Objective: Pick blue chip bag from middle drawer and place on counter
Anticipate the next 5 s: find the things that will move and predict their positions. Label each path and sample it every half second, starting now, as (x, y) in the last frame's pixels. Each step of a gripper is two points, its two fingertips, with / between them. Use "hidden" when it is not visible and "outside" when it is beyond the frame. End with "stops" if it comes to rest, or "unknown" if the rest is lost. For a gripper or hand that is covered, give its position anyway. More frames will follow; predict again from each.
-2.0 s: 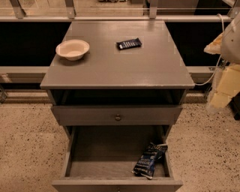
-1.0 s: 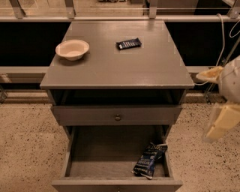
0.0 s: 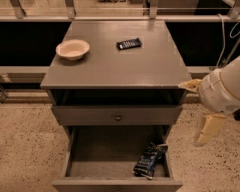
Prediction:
robot gripper with yellow fingers: (179, 86)/(197, 145) (174, 93)/(192, 151) (177, 92)/(194, 150) (162, 96)/(182, 150) (147, 101)/(169, 150) (139, 108)/(166, 152) (144, 121)/(181, 156) (143, 127)/(184, 158) (151, 141)/(195, 173) (163, 158)/(211, 190) (166, 163)/(214, 190)

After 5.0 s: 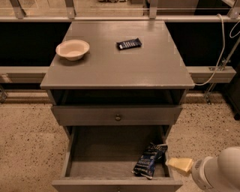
robot gripper with yellow fingers: (166, 163)/(214, 190) (160, 160)/(207, 190) (153, 155)/(196, 187) (146, 151)/(185, 181) (143, 147)/(179, 176) (140, 145)/(173, 172) (138, 145)/(168, 171) (138, 148)/(163, 170) (141, 155)/(156, 167) (141, 155)/(157, 168) (141, 156)/(157, 169)

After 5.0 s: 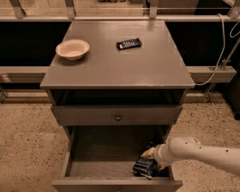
blue chip bag: (148, 160) (148, 161) (150, 161) (154, 158) (164, 152) (177, 141) (186, 119) (179, 98) (171, 81) (163, 69) (159, 63)
robot gripper with yellow fingers: (141, 156)/(157, 169) (144, 158)/(155, 167) (147, 158)/(156, 166) (150, 155)/(159, 163) (160, 150)/(169, 158) (172, 138)/(180, 146) (180, 116)/(188, 123) (174, 96)/(183, 101) (165, 78)/(176, 83) (157, 65)/(171, 71) (155, 57)/(168, 66)

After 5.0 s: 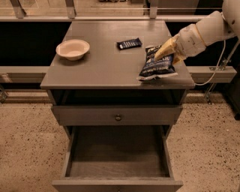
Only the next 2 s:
robot gripper with yellow fingers: (155, 57)/(168, 66) (153, 55)/(167, 65) (150, 52)/(165, 65) (151, 44)/(172, 70) (151, 35)/(179, 74)

